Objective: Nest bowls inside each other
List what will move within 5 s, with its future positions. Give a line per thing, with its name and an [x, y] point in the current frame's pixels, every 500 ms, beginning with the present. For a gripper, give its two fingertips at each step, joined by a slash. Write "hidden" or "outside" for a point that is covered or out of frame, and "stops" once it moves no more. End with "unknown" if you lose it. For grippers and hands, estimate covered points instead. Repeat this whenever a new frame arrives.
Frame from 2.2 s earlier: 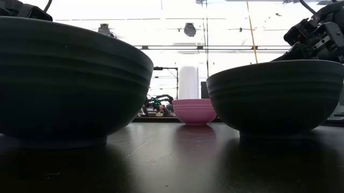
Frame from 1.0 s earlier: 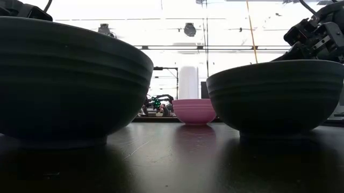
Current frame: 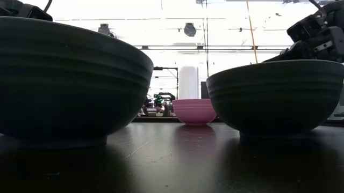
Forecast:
left gripper: [54, 31]/[70, 34] [54, 31]/[70, 34] [55, 28]/[69, 31] [61, 22]/[70, 24] [70, 17]/[77, 22] [72, 18]/[78, 23] [71, 17]/[78, 22] [71, 19]/[78, 23] [68, 24]/[75, 27] [63, 24]/[70, 26] [62, 23]/[68, 24]
right gripper: [266, 64]/[261, 65] [266, 64]/[261, 65] [264, 59]/[261, 60] [261, 49]/[260, 50] [260, 36]/[258, 37] [264, 43]/[262, 43] [269, 58]/[266, 58] [270, 73]/[267, 73] [281, 86]/[273, 87] [288, 92]/[275, 93] [286, 99]/[272, 100]

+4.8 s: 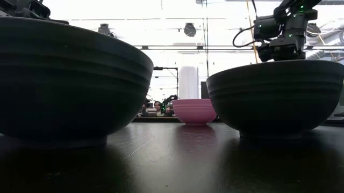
grey-green ribbed bowl: hidden hidden hidden hidden hidden hidden [239, 69] [240, 57] [251, 35] [263, 23] [270, 15]
right gripper: [288, 95]/[274, 96] [283, 105]/[269, 106] [278, 110]/[268, 110] [275, 110]/[270, 110] [272, 109]/[269, 109] [262, 100]/[259, 100] [248, 81]/[246, 82] [241, 60]/[240, 61] [249, 36]/[247, 39] [258, 25]/[255, 29] [262, 20]/[259, 24]

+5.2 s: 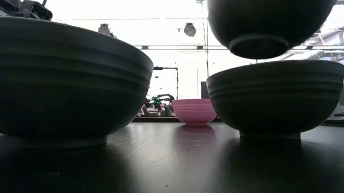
grey-green ribbed bowl: [271, 13] [270, 32] [272, 46] [273, 60] [274, 74] [264, 73] [258, 78] [261, 83] stops
grey-green ribbed bowl: [275, 98] [275, 98] [275, 96] [275, 93] [275, 91] [264, 90] [258, 94] [261, 97] stops
right gripper: [263, 18]/[260, 23] [263, 37]/[260, 41] [263, 52]/[260, 55] [262, 67]/[259, 70] [262, 81]/[259, 84] [256, 79]/[252, 82] [251, 80]/[247, 82] [251, 76]/[245, 80] [238, 63]/[232, 71] [236, 63]/[229, 72] [218, 57]/[217, 67]

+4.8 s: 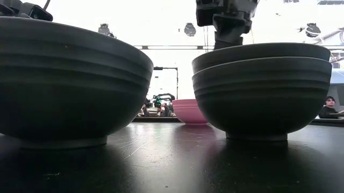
left gripper: [58, 31]/[66, 32] [58, 27]/[66, 28] [58, 25]/[66, 26] [59, 25]/[66, 26] [58, 26]/[65, 28] [58, 27]/[65, 28] [58, 27]/[65, 29] [58, 25]/[65, 27] stops
right gripper: [225, 59]/[221, 69] [209, 54]/[211, 65] [196, 49]/[204, 62] [199, 51]/[206, 64] [228, 59]/[224, 69] [245, 63]/[235, 72] [255, 67]/[242, 76] [254, 76]/[241, 82] [253, 84]/[239, 88] [250, 84]/[237, 87] [239, 73]/[230, 79]

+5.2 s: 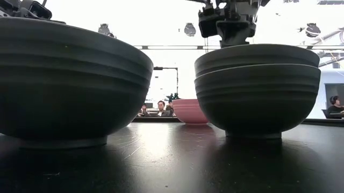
grey-green ribbed bowl: [257, 81] [257, 81] [257, 81] [257, 81] [261, 78] [267, 74] [268, 76] [266, 83] [264, 86] stops
grey-green ribbed bowl: [257, 100] [257, 100] [257, 100] [257, 100] [261, 99] [268, 98] [269, 99] [267, 99] stops
left gripper: [59, 24]/[66, 25] [58, 26]/[65, 27] [58, 28]/[65, 29] [58, 28]/[65, 29] [58, 28]/[65, 29] [58, 28]/[65, 29] [58, 28]/[65, 29] [58, 28]/[65, 29] [59, 27]/[67, 29] [70, 18]/[81, 27] [77, 16]/[87, 24]
right gripper: [232, 66]/[227, 74] [248, 66]/[241, 73] [254, 71]/[247, 76] [256, 75]/[248, 79] [257, 80]/[250, 84] [261, 83]/[255, 86] [263, 83]/[256, 86] [259, 77]/[251, 81] [252, 66]/[248, 72] [231, 28]/[250, 35] [240, 40]/[249, 42]

